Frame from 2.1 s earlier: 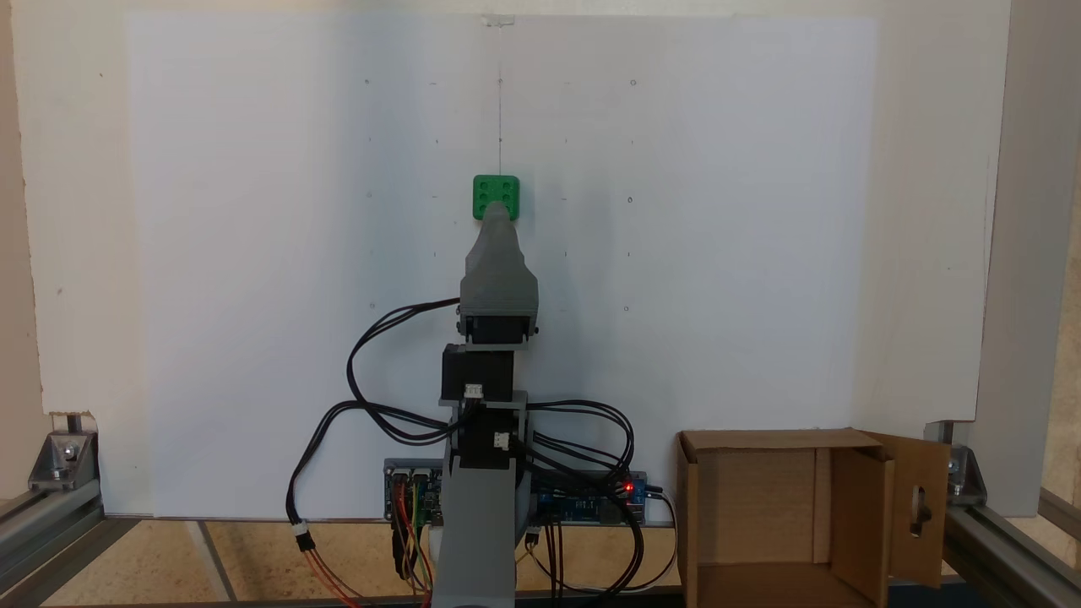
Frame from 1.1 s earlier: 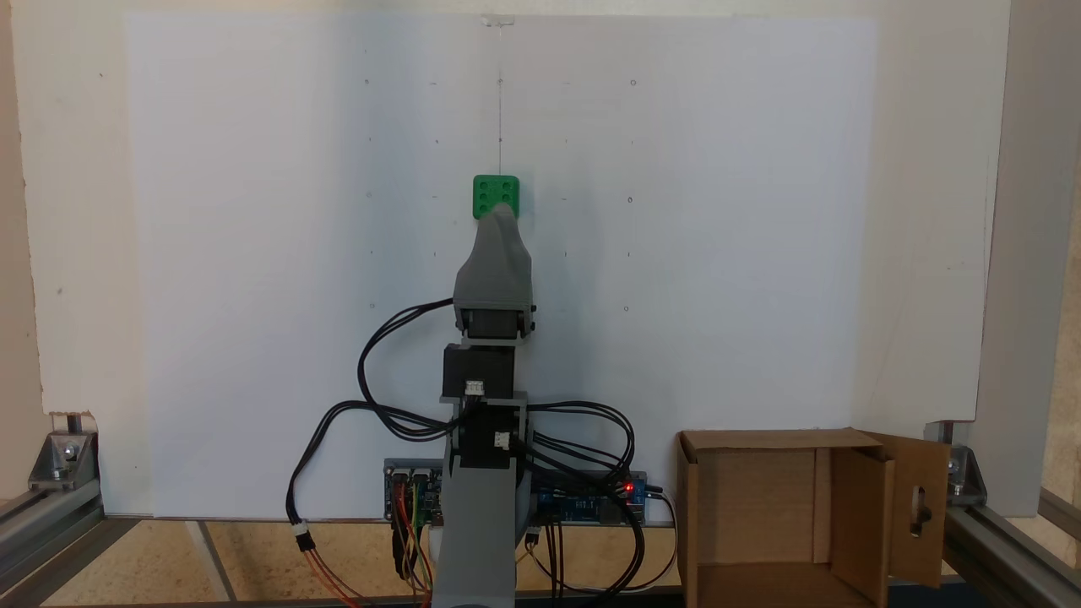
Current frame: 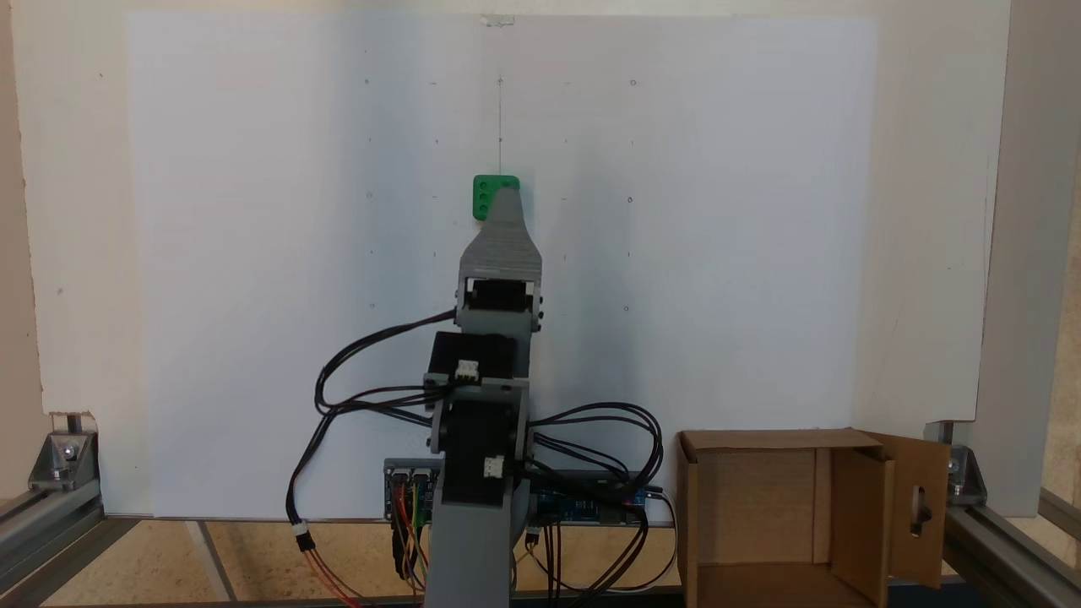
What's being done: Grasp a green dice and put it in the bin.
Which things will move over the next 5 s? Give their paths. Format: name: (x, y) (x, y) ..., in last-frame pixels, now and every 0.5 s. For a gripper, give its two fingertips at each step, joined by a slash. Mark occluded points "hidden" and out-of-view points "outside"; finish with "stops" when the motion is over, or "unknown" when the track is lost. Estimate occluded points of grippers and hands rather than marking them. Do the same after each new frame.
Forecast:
gripper: (510, 188)/(502, 246) (500, 187)/(491, 255) (495, 179)/(486, 248) (495, 164)/(485, 232) (496, 164)/(486, 231) (498, 166)/(488, 231) (500, 158)/(490, 221) (501, 160)/(492, 219) (503, 161)/(493, 220) (505, 165)/(496, 218) (504, 186)/(498, 218)

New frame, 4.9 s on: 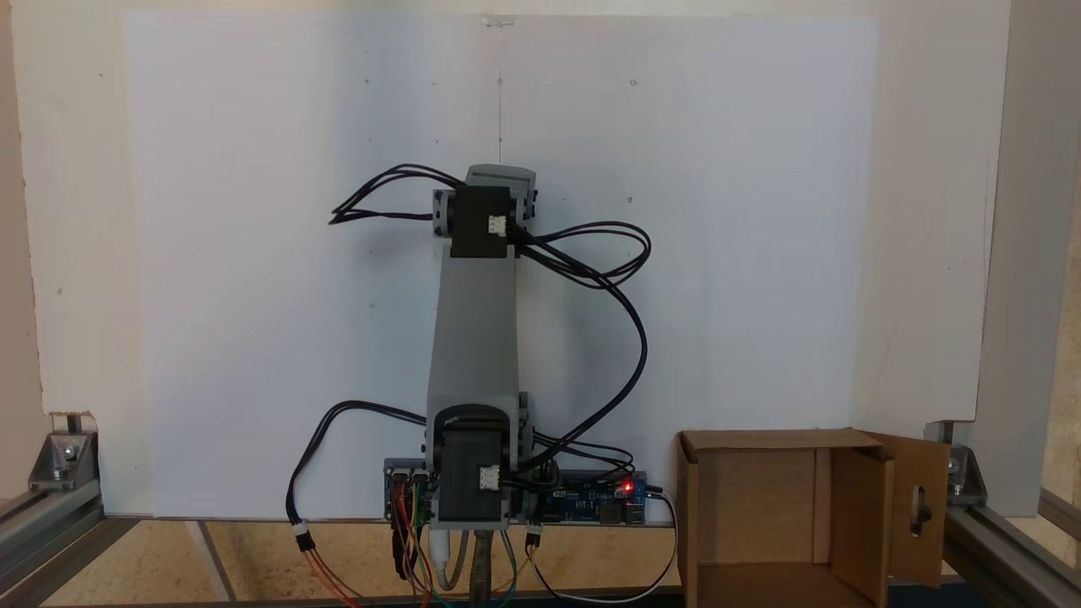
green dice: hidden hidden (760, 399) (779, 520) (764, 536) (797, 527) stops
gripper: (505, 191)/(499, 222) (510, 187)/(500, 226) (704, 293)/(674, 320) (829, 563)/(790, 558) (793, 543)/(760, 541) (849, 553)/(784, 547) (932, 489)/(849, 476) (816, 214)/(741, 243) (510, 112)/(494, 166) (490, 113)/(480, 152) (501, 149)/(491, 154)

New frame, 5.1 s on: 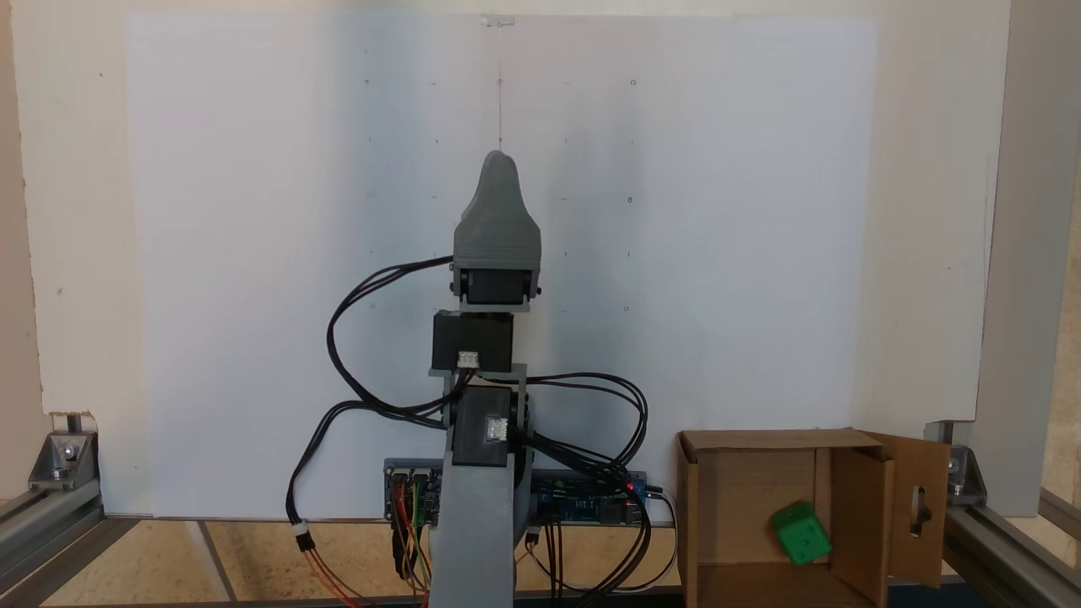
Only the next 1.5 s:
gripper: (502, 158)/(491, 159) (499, 226)/(489, 198) (503, 232)/(493, 215) (503, 233)/(494, 220)

